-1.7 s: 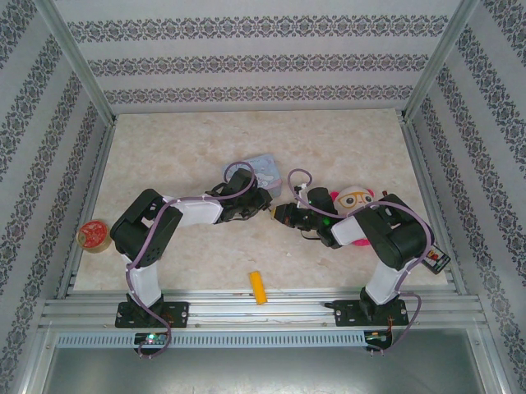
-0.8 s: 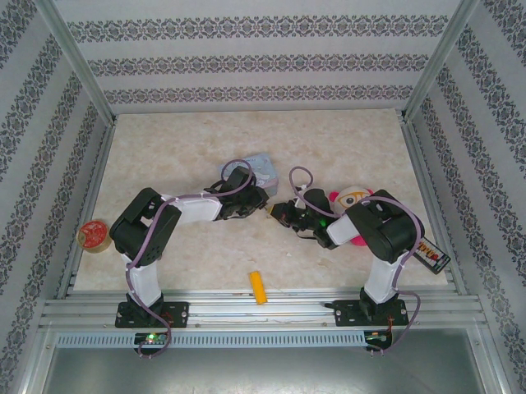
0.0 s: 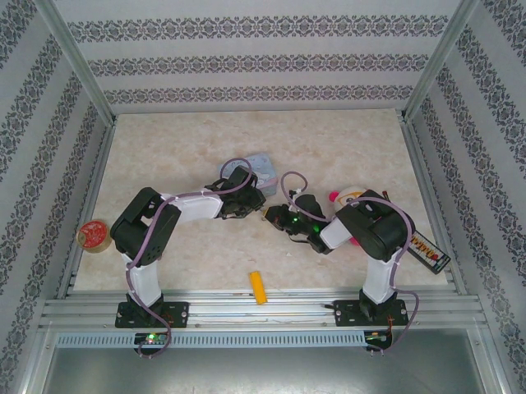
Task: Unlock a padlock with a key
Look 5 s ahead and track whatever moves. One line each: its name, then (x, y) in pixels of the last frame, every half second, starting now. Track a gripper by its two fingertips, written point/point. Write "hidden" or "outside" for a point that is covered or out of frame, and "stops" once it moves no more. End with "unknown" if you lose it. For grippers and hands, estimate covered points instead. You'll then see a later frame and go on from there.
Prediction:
robot's left gripper: (260, 204)/(265, 200) (259, 204)/(265, 200) (261, 204)/(266, 200) (261, 202)/(267, 198) (261, 201)/(267, 197) (261, 200)/(266, 197) (261, 200)/(266, 196) (260, 201)/(266, 197) (261, 201)/(266, 197) (265, 195)/(270, 191) (265, 199)/(270, 195)

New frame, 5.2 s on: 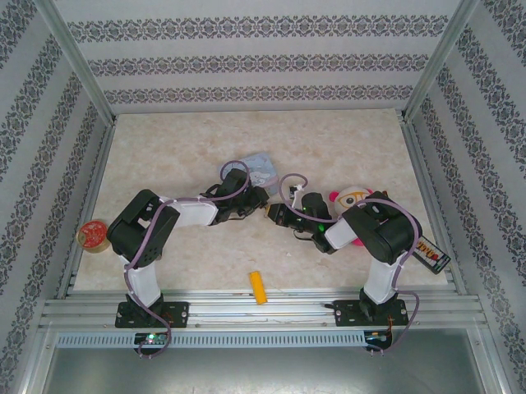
robot's right gripper: (265, 207)/(266, 208) (266, 208)/(268, 209) (267, 209)/(271, 210) (269, 208)/(274, 209) (271, 217)/(275, 218) (271, 215)/(273, 216) (273, 214)/(273, 214) (272, 211)/(272, 211) (271, 209)/(271, 209) (271, 207)/(272, 208) (273, 205)/(273, 206)

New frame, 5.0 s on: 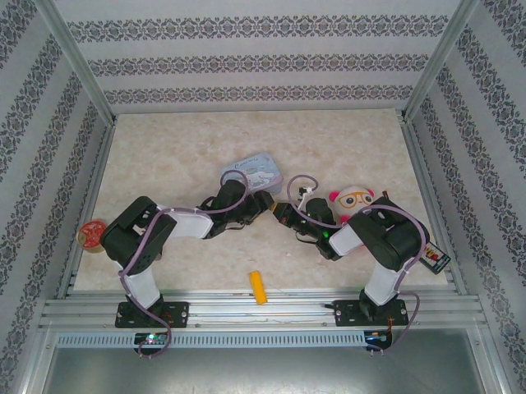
small silver key: (273, 208) (272, 207) (271, 206) (271, 205) (274, 205) (273, 206) (271, 206) (268, 208) (270, 208) (267, 214) (266, 216)
robot's left gripper: (266, 209)/(276, 200) (264, 205)/(272, 198) (266, 201)/(271, 196) (266, 198)/(269, 196) (267, 200)/(269, 198) (267, 200)/(269, 198) (266, 201)/(269, 198) (266, 200)/(269, 197) (268, 199)/(269, 199) (264, 204)/(265, 204) (265, 206)/(265, 206)
robot's right gripper: (273, 205)/(273, 205) (272, 205)/(272, 205) (271, 204)/(272, 204) (272, 204)/(272, 204) (277, 198)/(279, 200) (276, 191)/(278, 192) (272, 194)/(272, 194) (268, 195)/(268, 195) (271, 200)/(272, 200) (271, 212)/(275, 212) (267, 220)/(274, 218)

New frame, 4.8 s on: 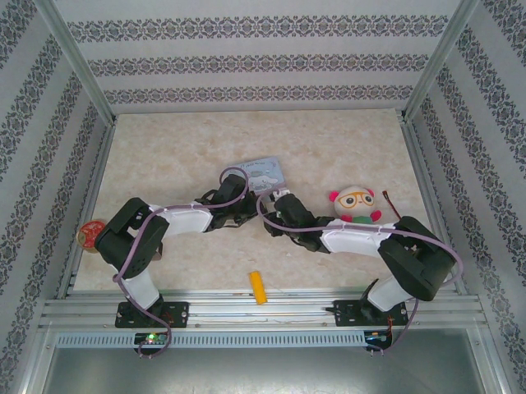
robot's left gripper: (265, 206)/(265, 206) (266, 207)/(266, 206) (266, 207)/(267, 206) (266, 207)/(266, 206) (264, 205)/(265, 204) (262, 209)/(269, 203) (255, 205)/(272, 191) (230, 189)/(251, 177) (199, 186)/(221, 174) (188, 189)/(209, 175) (189, 185)/(210, 172)
robot's right gripper: (266, 217)/(272, 215) (268, 221)/(275, 219) (264, 217)/(271, 214) (265, 214)/(267, 213) (264, 212)/(264, 212) (266, 209)/(266, 209) (267, 209)/(267, 209) (267, 208)/(267, 208) (267, 208)/(267, 208) (269, 209)/(272, 209) (271, 203)/(280, 204)

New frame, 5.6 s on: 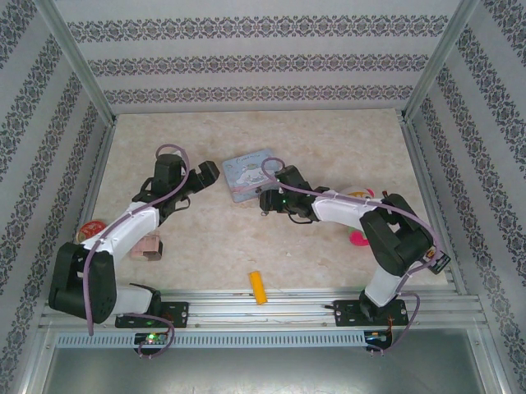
light blue tin box: (253, 176) (253, 176) (252, 176) (251, 176) (254, 180) (257, 185) stops
small brass padlock: (265, 204) (264, 204) (264, 204) (262, 202) (264, 208) (269, 213) stops
small silver key: (264, 213) (263, 213) (263, 213) (260, 211) (263, 218) (268, 222) (272, 224) stops
robot's left gripper: (195, 179)/(216, 167) (196, 180)/(218, 169) (195, 180)/(216, 169) (193, 180)/(215, 168) (184, 177)/(207, 165) (185, 176)/(213, 168) (201, 185)/(228, 179) (208, 187)/(235, 183) stops
robot's right gripper: (263, 199)/(279, 200) (261, 200)/(275, 200) (259, 201)/(271, 200) (262, 201)/(264, 201) (265, 206)/(266, 206) (272, 212)/(272, 212) stops

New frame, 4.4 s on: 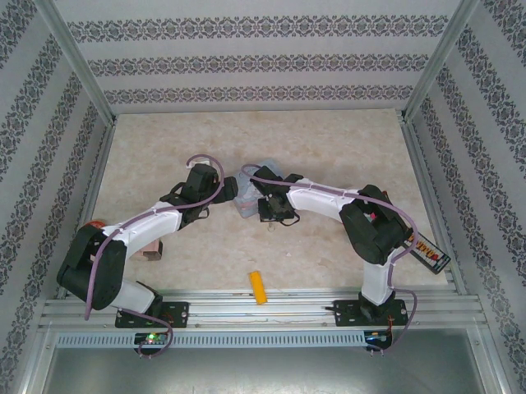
small brass padlock: (271, 216) (271, 216) (271, 215) (271, 214) (271, 210) (272, 209) (272, 208) (272, 206) (272, 204) stops
small silver key: (270, 226) (271, 226) (271, 225) (270, 224) (270, 219) (270, 217) (269, 216) (268, 214) (268, 213) (266, 213) (264, 213)
robot's left gripper: (207, 187)/(234, 182) (210, 187)/(237, 183) (210, 193)/(237, 189) (212, 197)/(239, 193) stops
robot's right gripper: (269, 216)/(271, 215) (271, 215)/(273, 215) (270, 214)/(272, 214) (271, 212)/(272, 212) (270, 208)/(272, 208) (270, 208)/(271, 208) (271, 206)/(272, 207) (270, 204)/(271, 204) stops

